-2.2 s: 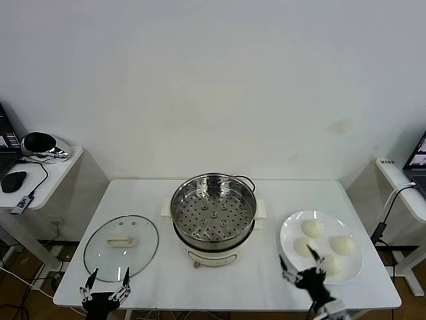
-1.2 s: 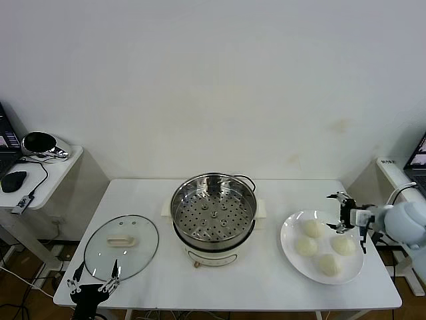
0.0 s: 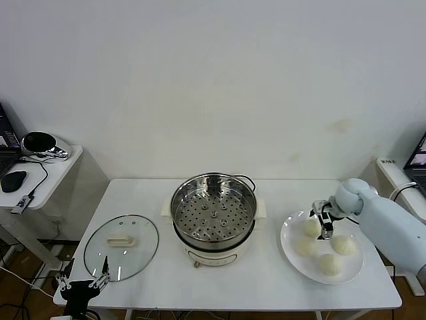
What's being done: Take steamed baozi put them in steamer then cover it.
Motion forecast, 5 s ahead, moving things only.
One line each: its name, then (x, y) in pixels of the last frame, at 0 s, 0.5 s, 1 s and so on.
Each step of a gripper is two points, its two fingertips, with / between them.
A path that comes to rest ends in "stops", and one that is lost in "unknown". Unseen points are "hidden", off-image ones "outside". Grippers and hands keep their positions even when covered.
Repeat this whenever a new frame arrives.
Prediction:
white baozi: (313, 228) (312, 228) (318, 216) (286, 172) (228, 178) (211, 193) (212, 195) stops
left gripper: (74, 257)/(106, 255) (72, 257)/(105, 255) (72, 255)/(105, 253) (70, 251)/(104, 249) (67, 250)/(101, 247) (63, 251)/(98, 249) (63, 250)/(97, 247) (64, 247)/(98, 245) (65, 244)/(100, 241) (65, 244)/(99, 242) (62, 247)/(97, 245)
right gripper: (317, 239)/(310, 215) (315, 236)/(311, 219) (321, 223)/(315, 207) (289, 179)/(282, 162) (235, 184)/(222, 167) (222, 193)/(202, 181) (225, 193)/(200, 181) (235, 189)/(209, 173) (269, 194)/(250, 172) (306, 224)/(293, 198) (319, 251)/(308, 225)

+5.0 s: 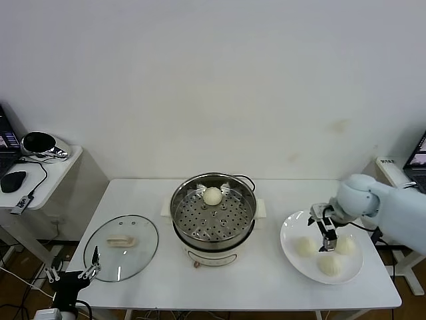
white baozi: (306, 246) (306, 246) (305, 246) (306, 242) (302, 221) (271, 192) (232, 190) (217, 198) (202, 206) (193, 211) (193, 211)
left gripper: (62, 247)/(97, 245) (60, 249)/(95, 246) (59, 249)/(94, 246) (60, 248)/(94, 245) (62, 245)/(97, 242) (64, 240)/(98, 237) (63, 238)/(98, 235) (63, 238)/(97, 235) (62, 237)/(97, 235) (63, 237)/(98, 234) (67, 235)/(101, 233)
right gripper: (319, 251)/(308, 225) (317, 259)/(307, 234) (311, 256)/(304, 235) (310, 251)/(304, 232) (306, 230)/(301, 211) (275, 202)/(271, 182) (237, 200)/(233, 179) (223, 210)/(218, 187) (209, 219)/(202, 195) (210, 219)/(203, 194) (236, 205)/(226, 181)

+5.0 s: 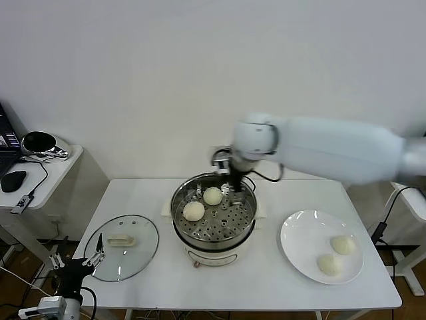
white baozi: (329, 264) (329, 264) (329, 264) (329, 264) (329, 264) (317, 232) (304, 201) (244, 197) (213, 213) (208, 221) (209, 225)
left gripper: (67, 235)/(101, 233) (69, 237)/(104, 235) (68, 239)/(103, 237) (67, 240)/(102, 238) (66, 242)/(100, 239) (67, 240)/(102, 238) (69, 239)/(103, 236) (63, 239)/(97, 237) (58, 240)/(93, 237) stops
right gripper: (236, 205)/(226, 181) (308, 225)/(296, 197) (317, 242)/(305, 215) (326, 259)/(315, 233) (335, 275)/(325, 251) (321, 242)/(313, 221) (308, 209)/(302, 190) (251, 204)/(238, 186) (224, 217)/(205, 204) (231, 217)/(209, 203) (250, 209)/(227, 191)

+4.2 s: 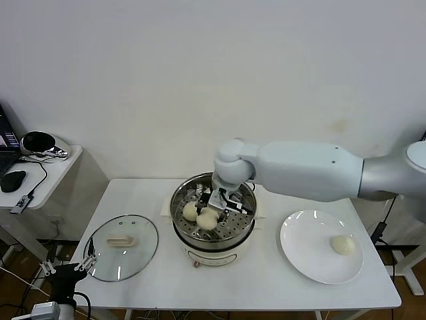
white baozi: (208, 219) (209, 223) (210, 226) stops
white baozi: (343, 245) (343, 245) (343, 245) (343, 245) (343, 245) (343, 245) (343, 245) (342, 243) (335, 227) (293, 189) (245, 190)
left gripper: (57, 240)/(92, 237) (58, 238)/(93, 235) (59, 237)/(94, 234) (62, 236)/(97, 234) (67, 237)/(101, 234) (64, 238)/(99, 235) (62, 238)/(97, 235) (62, 237)/(97, 235) (63, 237)/(97, 234) (68, 236)/(102, 233) (68, 237)/(102, 234)
right gripper: (220, 221)/(198, 211) (239, 214)/(217, 198) (258, 206)/(235, 186) (289, 212)/(269, 187) (331, 234)/(320, 207) (345, 249)/(336, 222) (352, 256)/(345, 232) (346, 253)/(341, 233) (337, 237)/(333, 217) (297, 199)/(292, 178) (252, 199)/(247, 178)

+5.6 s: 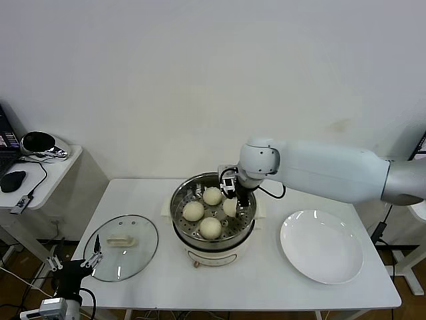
left gripper: (64, 237)/(98, 234) (64, 236)/(98, 233) (64, 235)/(99, 232) (66, 236)/(100, 233) (69, 236)/(102, 237) (72, 236)/(97, 248) (98, 241)/(105, 258) (116, 233)/(117, 250) (118, 222)/(117, 243) (117, 217)/(116, 238) (118, 221)/(118, 230)
right gripper: (241, 215)/(234, 197) (242, 224)/(235, 201) (241, 209)/(233, 185) (244, 191)/(243, 161) (247, 175)/(270, 153) (303, 202)/(335, 193) (341, 215)/(378, 212) (348, 221)/(387, 222) (351, 225)/(390, 225) stops

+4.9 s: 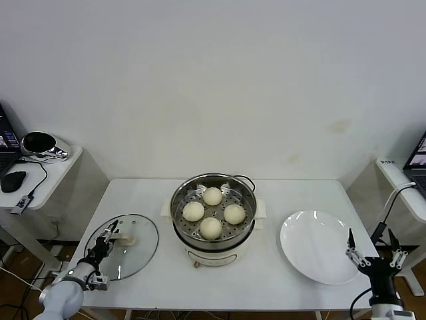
glass lid with cream handle: (121, 247) (118, 247) (114, 231) (110, 216) (149, 199) (188, 195) (205, 202) (213, 207) stops
left gripper: (118, 220)/(118, 231) (118, 224)/(118, 229) (110, 206)/(110, 212) (101, 189)/(102, 195) (143, 171)/(144, 178) (184, 168)/(184, 175) (201, 173)/(201, 179) (209, 177)/(209, 184) (212, 179)/(211, 186) (207, 175)/(209, 196) (198, 183)/(208, 205)
right gripper: (350, 227)/(389, 228) (349, 229)/(387, 229) (340, 229)/(378, 228) (332, 229)/(369, 227) (326, 230)/(362, 229) (323, 233)/(359, 232) (321, 234)/(357, 233) (320, 235)/(355, 234) (318, 235)/(353, 234) stops

